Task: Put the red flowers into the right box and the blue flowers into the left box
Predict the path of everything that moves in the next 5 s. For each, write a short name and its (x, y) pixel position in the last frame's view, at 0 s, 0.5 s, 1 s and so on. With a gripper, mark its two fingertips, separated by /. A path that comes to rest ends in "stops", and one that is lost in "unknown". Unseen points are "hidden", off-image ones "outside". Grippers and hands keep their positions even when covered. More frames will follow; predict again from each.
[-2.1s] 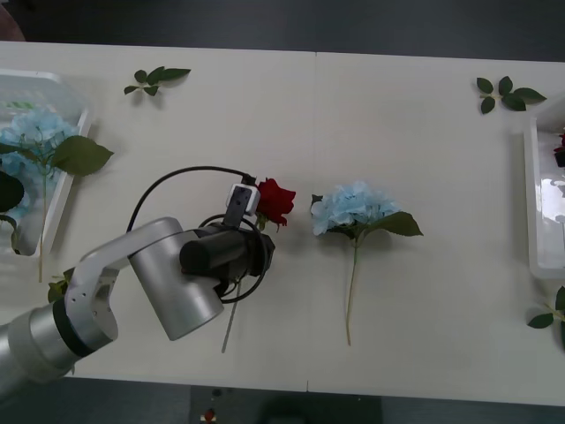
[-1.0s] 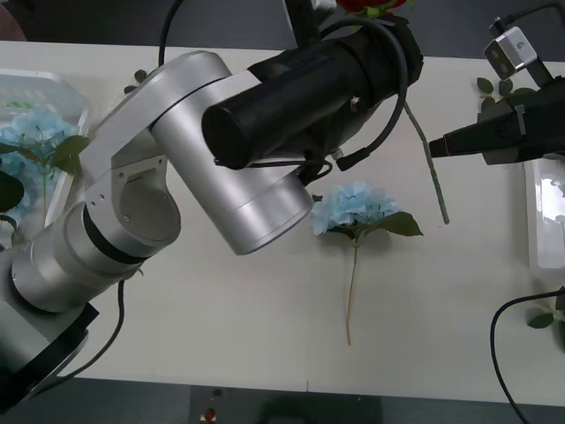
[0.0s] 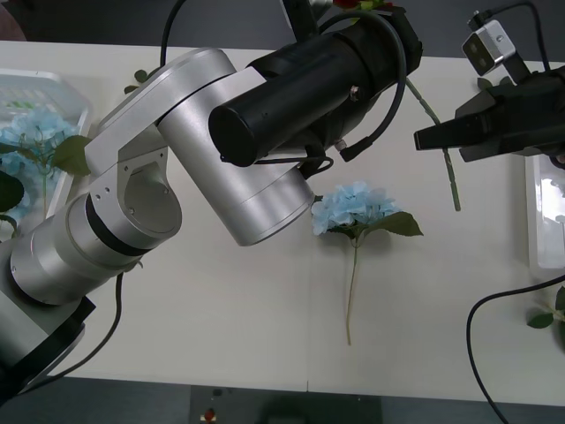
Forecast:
red rose: (400, 69) (402, 69) (472, 67) (547, 75) hidden hidden hidden hidden hidden hidden hidden
robot's left gripper: (393, 43)/(392, 43) (419, 22)/(370, 61) (425, 18)/(361, 69) (334, 117)/(279, 139) (303, 238)/(248, 231) (232, 192)/(183, 184) (229, 206)/(204, 177) (236, 209)/(223, 175) stops
robot's right gripper: (417, 138)/(417, 138) (419, 136)/(419, 136) (487, 137)/(487, 138) outside outside outside outside (446, 217)/(494, 220) (369, 259)/(420, 258) (347, 266)/(397, 262) (332, 259)/(378, 259)

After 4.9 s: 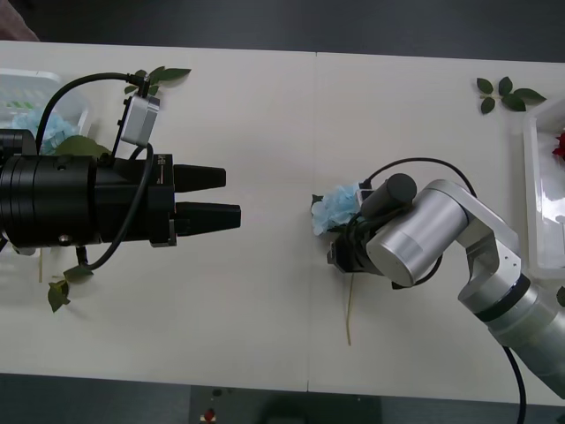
blue hydrangea: (359, 234) (359, 234) (360, 236) (360, 213) (362, 132) (358, 74) (346, 56) (320, 45) (289, 34) (250, 25) (212, 16)
robot's left gripper: (236, 214)/(225, 179) (236, 214)/(225, 179) (236, 214)/(225, 179) (236, 214)/(225, 179) (236, 214)/(225, 179) (239, 216)/(228, 181) (276, 194)/(261, 164) (337, 195)/(313, 173) (327, 182)/(326, 181) (327, 182)/(327, 181) (280, 150)/(280, 150)
robot's right gripper: (331, 258)/(378, 257) (331, 268)/(377, 266) (352, 270)/(366, 270) (361, 260)/(361, 260) (360, 178)/(361, 178) (351, 125)/(351, 125) (309, 102)/(309, 102) (272, 96)/(272, 96) (271, 97)/(271, 97) (269, 96)/(273, 98) (263, 92)/(278, 101)

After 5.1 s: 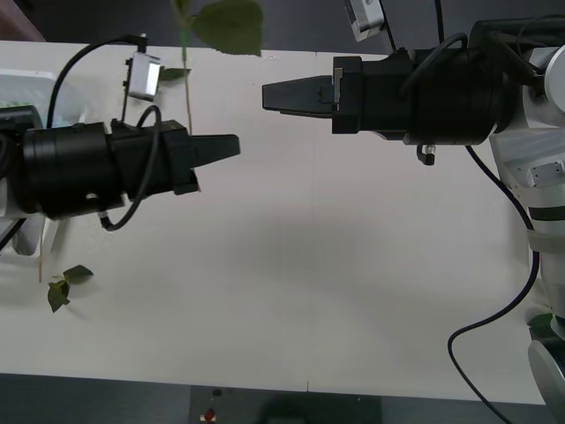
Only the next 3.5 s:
blue hydrangea: (201, 13) hidden hidden hidden hidden (18, 128) stops
robot's left gripper: (241, 143)/(240, 143) (37, 133)/(37, 133) outside outside (2, 174)/outside outside (16, 91)/outside (172, 165)/(146, 152)
robot's right gripper: (263, 92)/(278, 101) (276, 85)/(290, 95) (333, 85)/(350, 81) (423, 139)/(428, 104) (483, 165)/(481, 112) (498, 181)/(491, 123) stops

